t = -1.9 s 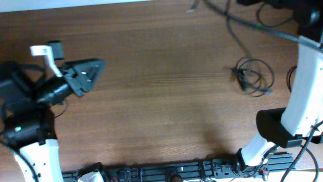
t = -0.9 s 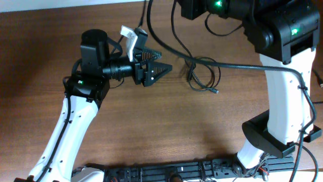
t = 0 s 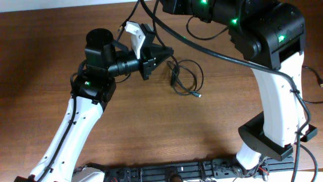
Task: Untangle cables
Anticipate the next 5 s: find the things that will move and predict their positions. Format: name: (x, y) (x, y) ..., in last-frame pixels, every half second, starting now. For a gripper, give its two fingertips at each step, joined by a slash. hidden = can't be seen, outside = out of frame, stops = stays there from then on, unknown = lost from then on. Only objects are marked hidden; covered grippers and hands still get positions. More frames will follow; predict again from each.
black cable: (156, 35) (157, 39) (146, 40) (134, 30) (127, 35) (132, 37) (137, 40) (175, 28) (236, 31) (297, 56) (309, 61)
black cable with silver plug: (186, 78) (186, 78) (177, 81) (148, 81) stops
left gripper: (174, 52)/(172, 49) (176, 54)/(174, 51) (146, 41)/(144, 39) (123, 13)/(121, 11) (122, 16)/(120, 14) (132, 22)/(131, 21) (143, 29)/(141, 28) (150, 40)/(148, 38) (155, 49)/(154, 46) (160, 53)/(159, 50) (152, 69)/(151, 66)
right gripper: (159, 2)/(160, 0) (160, 11)/(157, 1) (191, 22)/(186, 6) (185, 57)/(172, 45) (178, 67)/(165, 62) (167, 55)/(159, 51) (157, 43)/(153, 40) (194, 18)/(192, 15) outside outside outside

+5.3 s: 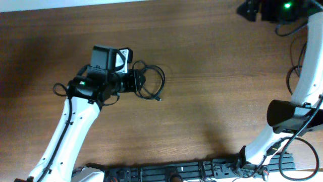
black cable with silver plug: (148, 81) (148, 81) (148, 81) (148, 81) (148, 81) (148, 74) (149, 57) (145, 43) (137, 43) (140, 45) (142, 48)
left gripper: (145, 80)/(144, 77) (144, 81)/(143, 78) (143, 79)/(142, 76) (139, 77)/(138, 74) (117, 71)/(116, 69) (113, 73)/(112, 70) (114, 73)/(113, 71) (124, 75)/(122, 72) (135, 67)/(134, 65) (117, 71)/(115, 68) (98, 74)/(97, 72)
right gripper: (248, 20)/(237, 10) (200, 50)/(190, 47) (172, 71)/(166, 67) (162, 74)/(159, 69) (160, 75)/(157, 70) (156, 66)/(154, 63) (147, 37)/(145, 34) (146, 13)/(144, 9) (135, 9)/(133, 5) outside outside

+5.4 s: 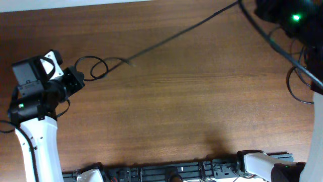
black cable with silver plug: (144, 50) (148, 66) (153, 74) (160, 71) (163, 70) (162, 66) (161, 63) (165, 59) (169, 75) (169, 96) (169, 96)
left gripper: (84, 77)/(82, 74) (95, 75)/(94, 72) (118, 68)/(116, 66) (132, 63)/(131, 61) (138, 59)/(137, 56) (138, 59)/(136, 56) (137, 59)/(135, 56) (137, 60)/(136, 58) (138, 61)/(136, 58) (136, 72)/(134, 68) (130, 100)/(128, 94)
right gripper: outside outside (232, 49)/(217, 29) (192, 82)/(175, 73) (160, 85)/(146, 79) (155, 71)/(147, 66) (150, 57)/(148, 53) (158, 46)/(154, 38) (194, 50)/(183, 23) (197, 57)/(188, 33) (192, 65)/(180, 42)

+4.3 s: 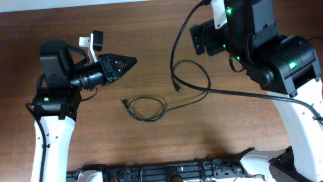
black cable with silver plug: (169, 96) (169, 96) (169, 96) (175, 91) (183, 81) (188, 70) (187, 65) (183, 62) (175, 59) (164, 57) (156, 73)
left gripper: (138, 61)/(136, 58) (132, 88)/(130, 84) (131, 107)/(129, 100) (142, 101)/(140, 96) (154, 82)/(152, 79) (162, 58)/(161, 55) (164, 50)/(162, 47) (159, 44)/(158, 41) (147, 39)/(146, 36) (135, 38)/(134, 35) (130, 41)/(128, 38)
right gripper: (198, 54)/(191, 29) (194, 61)/(183, 38) (190, 68)/(177, 46) (191, 74)/(176, 53) (196, 89)/(176, 73) (197, 102)/(174, 94) (190, 96)/(168, 89) (185, 90)/(164, 83) (176, 76)/(158, 66) (168, 56)/(158, 42) (167, 44)/(164, 31)

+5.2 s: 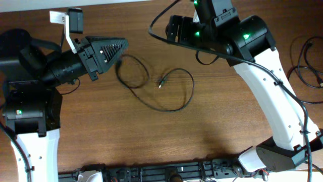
black cable with silver plug: (154, 84) (154, 84) (154, 84) (154, 84) (154, 84) (156, 80) (163, 55) (188, 34) (271, 35) (300, 57) (305, 80)
left gripper: (128, 43)/(126, 39) (114, 40)/(111, 36) (99, 36)/(97, 33) (94, 35)/(92, 32) (95, 36)/(93, 33) (96, 36)/(94, 34) (97, 38)/(95, 35) (98, 40)/(96, 38) (104, 44)/(102, 41) (125, 49)/(123, 47) (132, 49)/(131, 47)
right gripper: (169, 40)/(167, 28) (158, 65)/(154, 53) (148, 90)/(142, 77) (143, 103)/(136, 89) (142, 105)/(135, 91) (150, 91)/(147, 88) (174, 43)/(172, 40) (194, 5)/(191, 2) outside outside outside

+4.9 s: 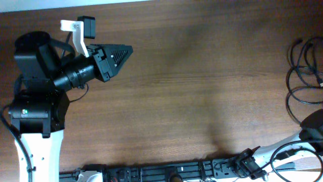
left gripper: (133, 49)/(131, 47) (129, 50)/(128, 48) (112, 66)/(105, 64) (99, 78)/(88, 78) (101, 79)/(90, 79) (99, 82)/(90, 82) (98, 92)/(88, 85) (96, 102)/(87, 87) (94, 109)/(83, 90) (89, 100)/(70, 95) (84, 92)/(58, 100)
right gripper: outside outside (246, 36)/(235, 13) (260, 77)/(245, 38) (273, 132)/(264, 93) (257, 151)/(251, 118) (256, 150)/(250, 118) (255, 149)/(249, 117) stops

